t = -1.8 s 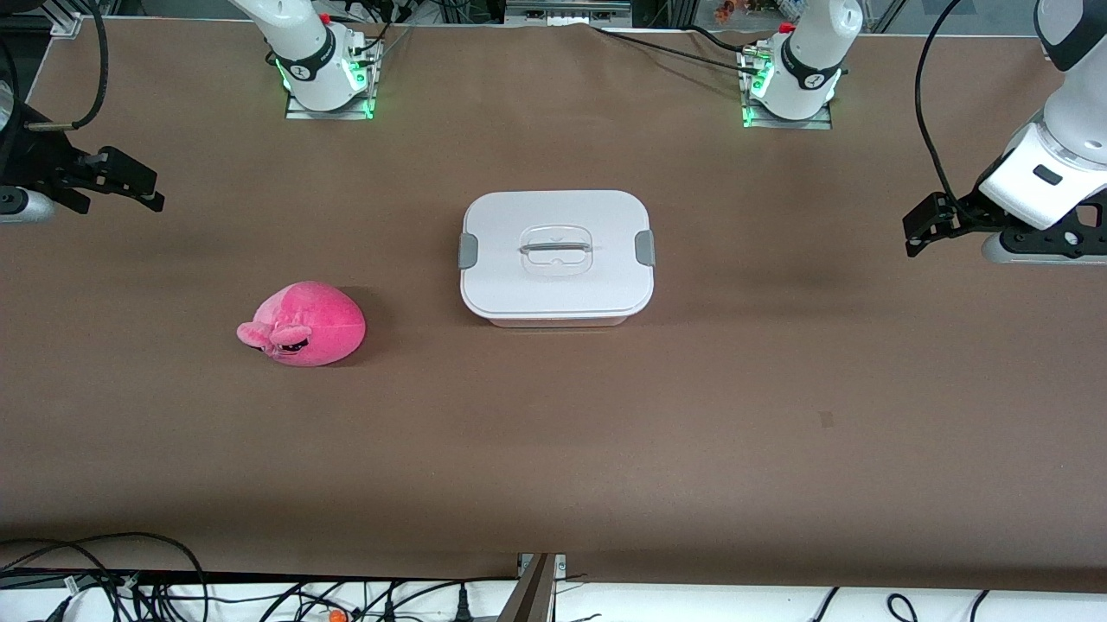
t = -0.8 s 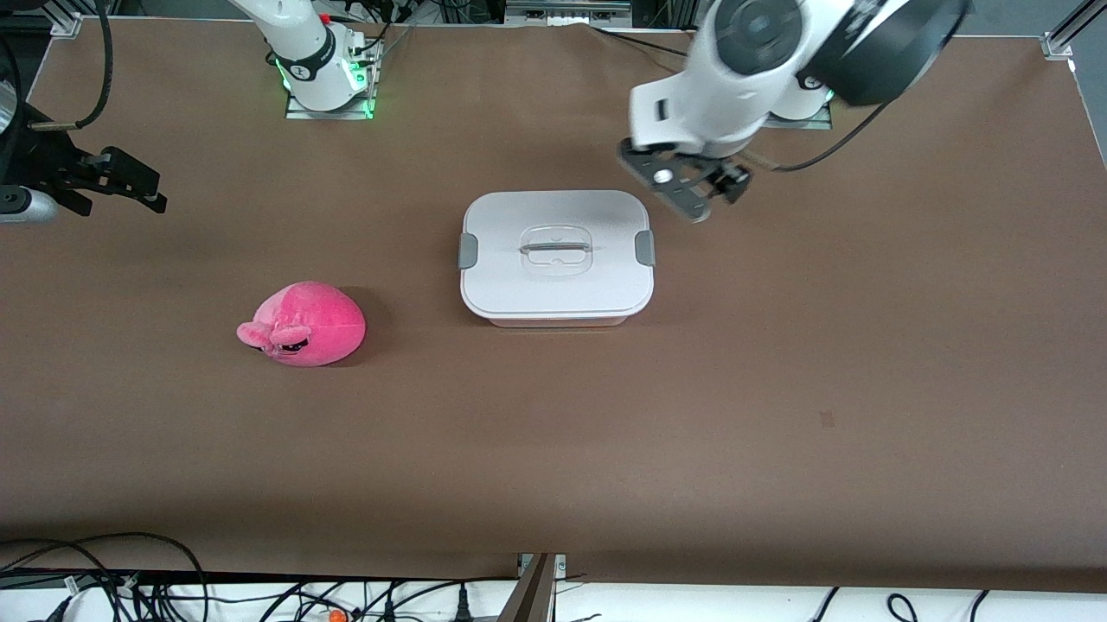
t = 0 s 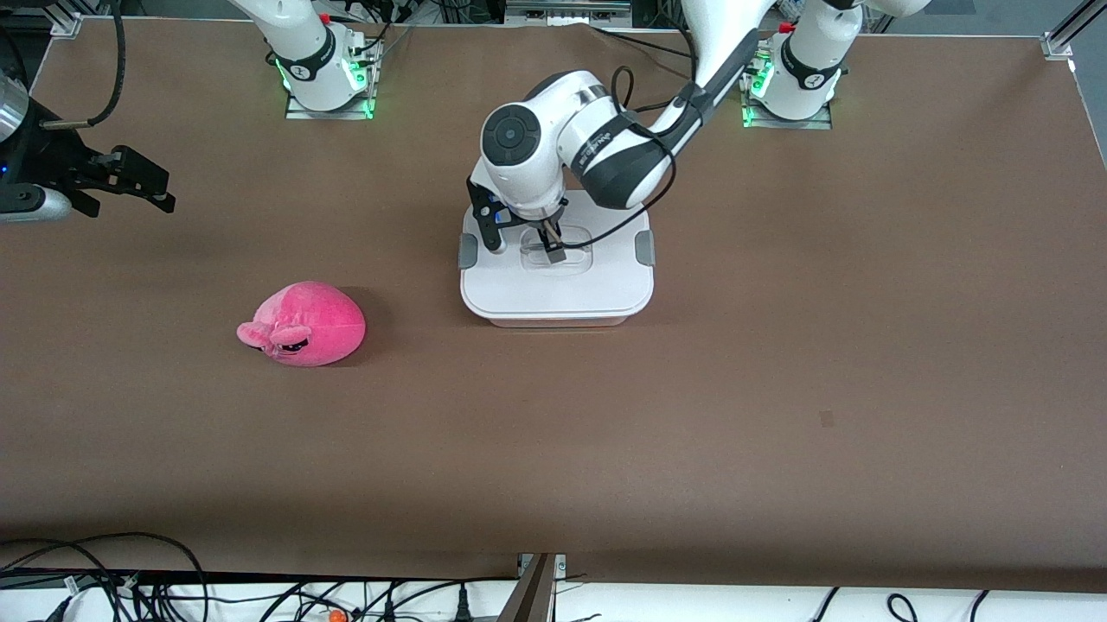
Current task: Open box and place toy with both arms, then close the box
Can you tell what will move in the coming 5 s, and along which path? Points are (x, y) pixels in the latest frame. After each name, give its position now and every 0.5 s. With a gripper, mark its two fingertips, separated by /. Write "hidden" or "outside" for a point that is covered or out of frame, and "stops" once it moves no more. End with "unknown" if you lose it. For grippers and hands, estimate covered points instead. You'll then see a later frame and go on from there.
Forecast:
white box lid with grey clips: (557, 254) (557, 254) (559, 250) (605, 245) (651, 239) (697, 233) (756, 253) (814, 273) (852, 281) (855, 271) (856, 266)
pink plush toy: (304, 323) (304, 323) (304, 323) (304, 323) (304, 323) (304, 323) (304, 323) (304, 323) (305, 323) (306, 322) (334, 302)
robot's left gripper: (542, 205)/(556, 251) (547, 226)/(554, 249) (551, 238)/(552, 242) (555, 237)/(556, 241) (583, 227)/(585, 231) (694, 210)/(697, 215) (830, 250)/(831, 255) (867, 269)/(867, 274) (845, 259)/(845, 265) (856, 255)/(856, 260) (856, 255)/(856, 260)
robot's right gripper: (99, 210)/(168, 207) (98, 213)/(166, 211) (97, 214)/(165, 211) (91, 215)/(161, 213) (98, 235)/(167, 233) (156, 281)/(216, 279) (214, 310)/(267, 308) (241, 316)/(287, 314) (270, 316)/(290, 315) (275, 317)/(279, 317) (282, 295)/(286, 294)

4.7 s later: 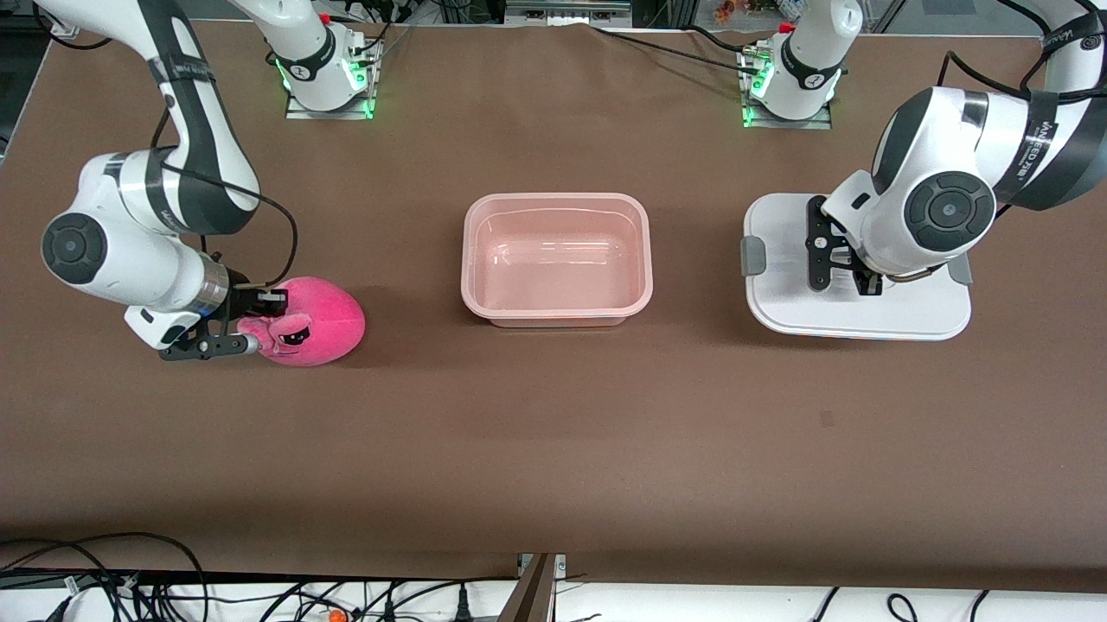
white box lid with grey clips: (856, 266) (856, 266) (856, 266) (856, 266) (856, 266) (856, 266) (856, 266) (858, 266) (851, 264) (821, 259) (731, 250)
pink plush toy: (306, 321) (355, 287) (404, 253) (452, 219) (479, 243) (507, 254) (518, 259) (530, 265) (559, 268) stops
robot's left gripper: (856, 255)/(857, 261) (856, 255)/(856, 260) (856, 255)/(856, 260) (856, 255)/(856, 260) (856, 255)/(856, 260) (855, 255)/(855, 260) (855, 255)/(855, 260) (858, 255)/(858, 260) (849, 254)/(849, 259) (845, 250)/(845, 255) (783, 237)/(783, 242)
robot's right gripper: (275, 313)/(279, 313) (305, 276)/(309, 275) (405, 216)/(408, 213) (454, 199)/(456, 196) (483, 228)/(484, 225) (510, 240)/(511, 237) (521, 246)/(522, 242) (535, 260)/(535, 257) (569, 298)/(581, 267) (541, 305)/(567, 266) (371, 331)/(426, 295)

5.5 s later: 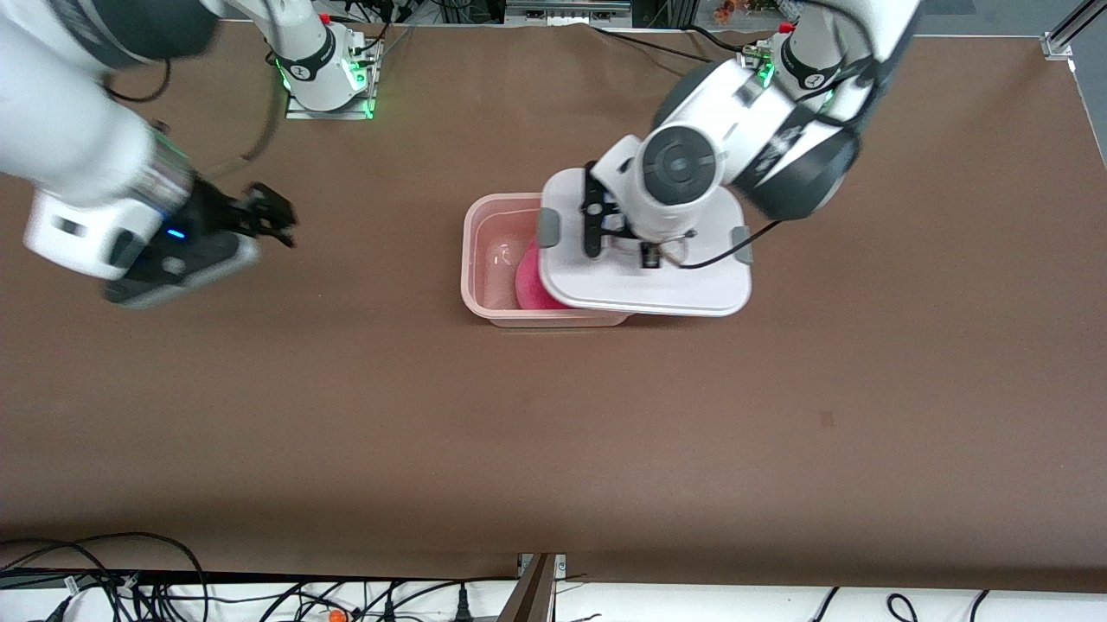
white box lid with grey clips: (645, 242) (616, 247) (587, 252) (563, 256) stops
robot's left gripper: (649, 232)/(648, 236) (581, 249)/(581, 254) (563, 237)/(564, 242) (560, 246)/(561, 250) (550, 247)/(550, 251) (550, 248)/(551, 252) (553, 241)/(553, 244) (553, 236)/(554, 246) (571, 198)/(576, 244) (666, 179)/(699, 231) (849, 260)/(912, 298)
robot's right gripper: (216, 270)/(286, 242) (122, 189)/(193, 173) (140, 183)/(207, 174) (133, 184)/(202, 178) (125, 184)/(194, 180) (121, 187)/(190, 184) (110, 189)/(179, 188) stops

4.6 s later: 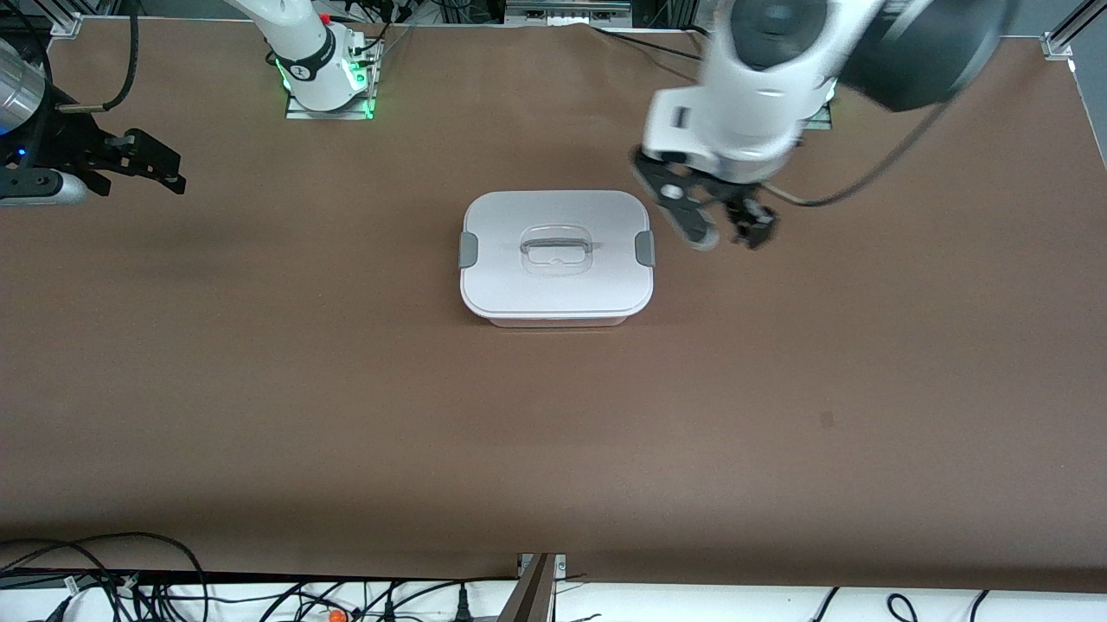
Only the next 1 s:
robot's left gripper: (693, 184)/(732, 236) (865, 271)/(932, 303) (888, 267)/(957, 273)

